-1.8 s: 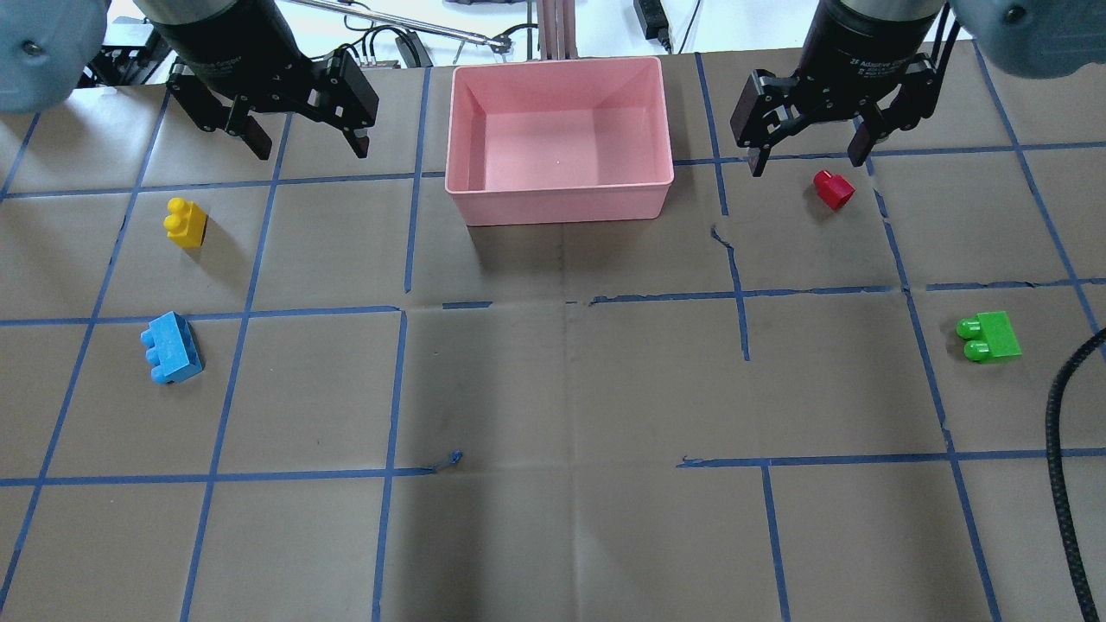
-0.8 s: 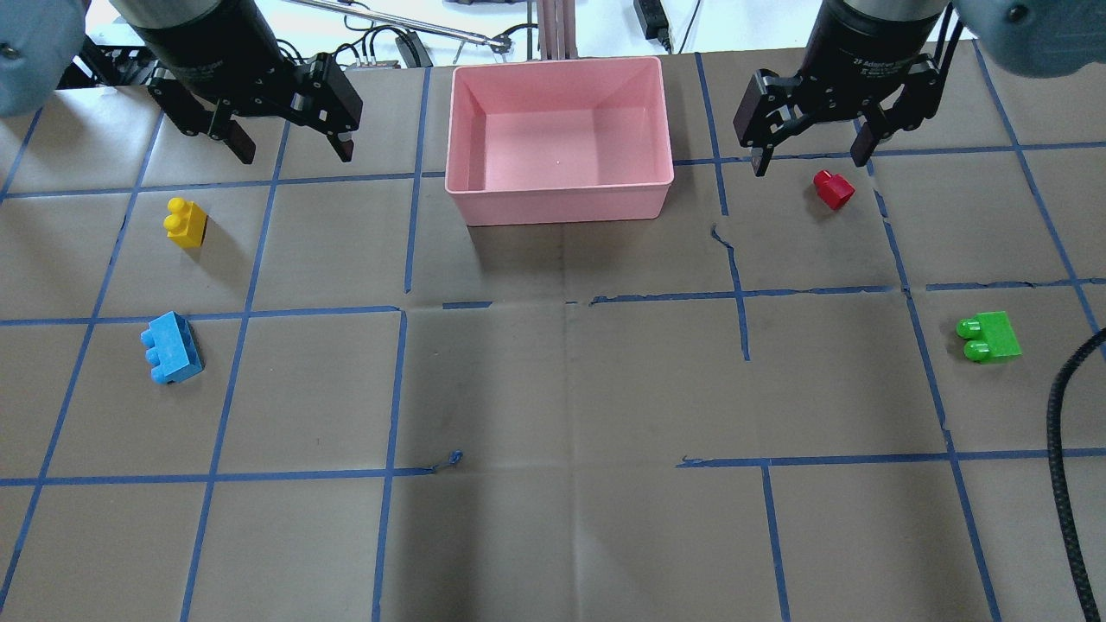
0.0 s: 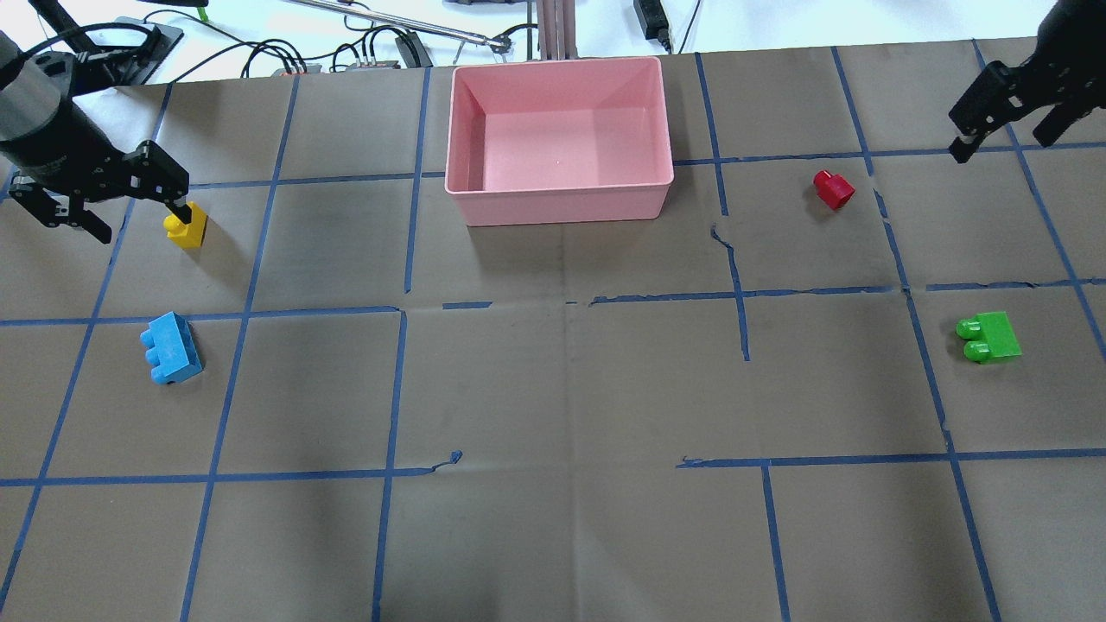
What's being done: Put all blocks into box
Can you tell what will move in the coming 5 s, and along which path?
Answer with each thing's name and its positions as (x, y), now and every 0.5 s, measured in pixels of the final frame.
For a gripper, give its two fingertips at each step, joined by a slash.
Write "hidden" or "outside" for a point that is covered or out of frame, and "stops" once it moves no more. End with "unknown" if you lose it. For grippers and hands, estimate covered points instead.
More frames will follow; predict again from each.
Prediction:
blue block: (171, 347) (171, 347) (171, 347) (171, 347) (171, 347) (177, 347) (196, 333) (218, 297) (346, 193) (456, 124) (523, 141)
green block: (989, 337) (989, 337) (989, 337) (989, 337) (989, 337) (989, 337) (990, 335) (995, 330) (1023, 235) (1031, 154) (988, 112)
robot's left gripper: (115, 236)/(188, 218) (130, 307)/(196, 285) (139, 343)/(200, 322) (137, 349)/(197, 329) (146, 353)/(204, 334) (166, 355)/(201, 343) (185, 343)/(196, 339) (210, 302)/(221, 298) (313, 185)/(323, 184) (452, 108)/(463, 108) (493, 112)/(511, 112)
robot's right gripper: (959, 157)/(1037, 142) (1046, 190)/outside (1029, 258)/(1094, 245) (998, 316)/(1066, 312) (979, 334)/(1044, 333) (966, 337)/(1029, 337) (961, 335)/(1011, 336) (970, 324)/(1010, 324) (991, 247)/(1034, 243) (1000, 145)/(1047, 140) (952, 111)/(1001, 107)

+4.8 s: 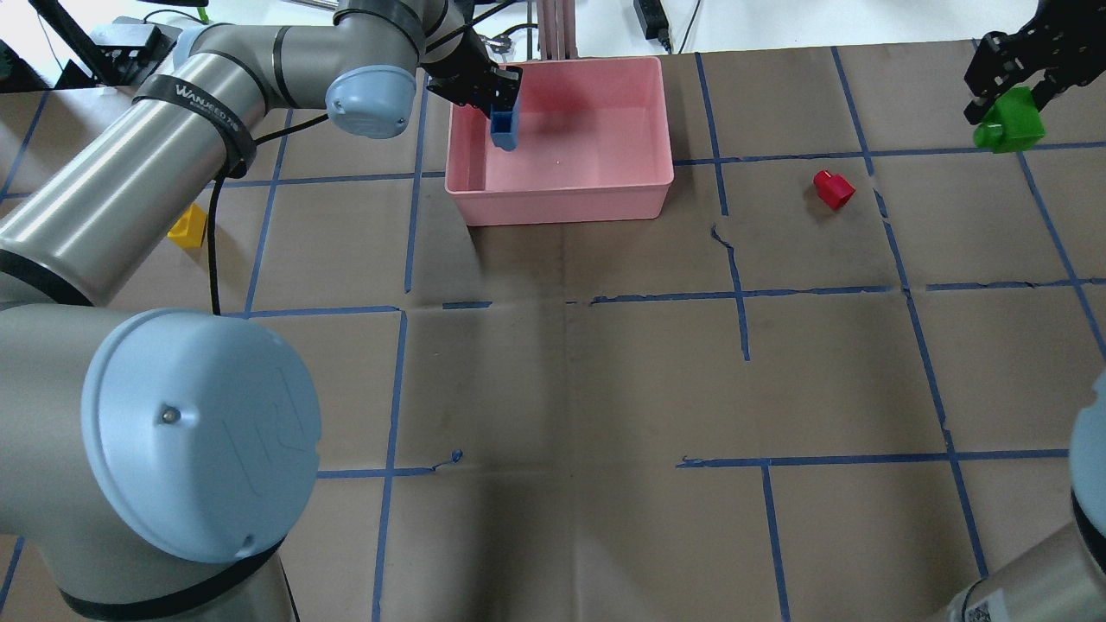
blue block: (503, 124) (562, 173) (565, 176) stops
green block: (1007, 119) (950, 97) (816, 92) (682, 88) (617, 103) (599, 119) stops
yellow block: (185, 223) (185, 223) (185, 223) (185, 223) (185, 223) (185, 223) (185, 223) (192, 217) (241, 185) (344, 143) (436, 128)
robot's left gripper: (491, 110)/(504, 109) (468, 101)/(507, 101) (307, 107)/(368, 106) (159, 163)/(221, 160) (131, 203)/(189, 200) (144, 221)/(198, 221) (152, 224)/(204, 224) (171, 225)/(200, 225) (230, 188)/(250, 186) (379, 123)/(399, 117) (480, 109)/(501, 101)
robot's right gripper: (970, 119)/(1019, 115) (913, 96)/(964, 94) (797, 74)/(847, 74) (652, 73)/(698, 74) (580, 106)/(620, 108) (572, 119)/(617, 120) (580, 98)/(642, 100) (659, 71)/(728, 72) (765, 82)/(827, 72) (802, 115)/(849, 95) (804, 153)/(844, 131)

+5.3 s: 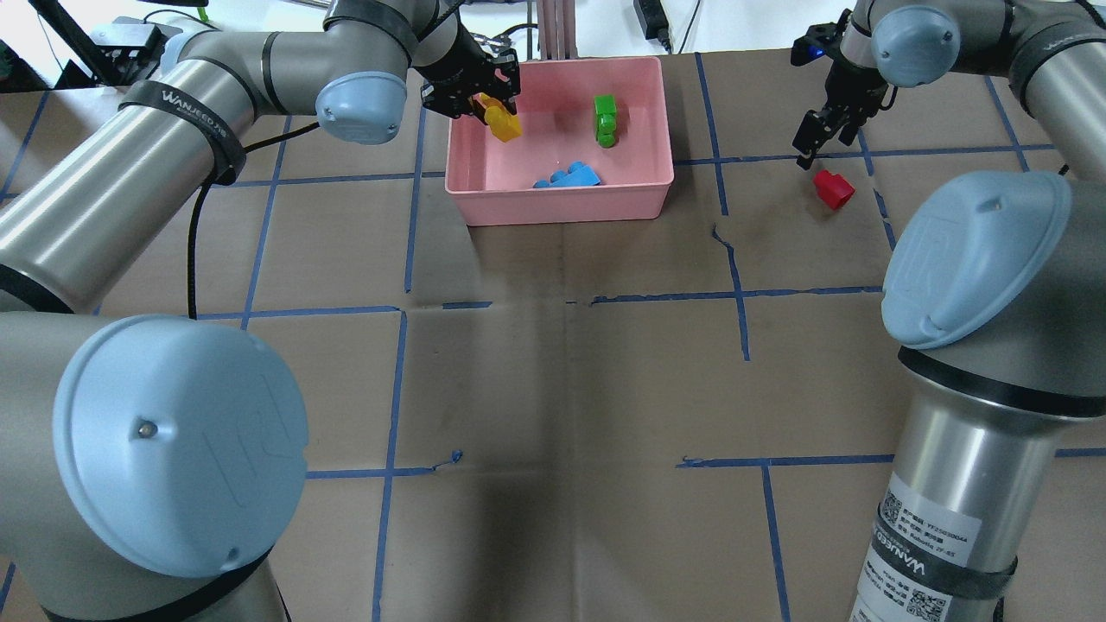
yellow block: (498, 117) (513, 134) (527, 150) (537, 161) stops
red block: (833, 188) (837, 174) (842, 160) (855, 112) (774, 71) (651, 108) (608, 153) (631, 173) (643, 175) stops
robot's left gripper: (481, 117)/(514, 103) (416, 126)/(481, 112) (323, 161)/(402, 163) (271, 156)/(357, 162) (255, 169)/(343, 168) (249, 185)/(337, 182) (247, 184)/(336, 181) (244, 184)/(333, 180) stops
robot's right gripper: (803, 178)/(840, 157) (804, 189)/(834, 173) (816, 180)/(829, 173) (831, 110)/(847, 103) (753, 66)/(773, 62) (618, 103)/(639, 103) (583, 143)/(610, 144) (583, 122)/(643, 122) (666, 104)/(736, 101) (732, 146)/(815, 143) (752, 175)/(842, 175)

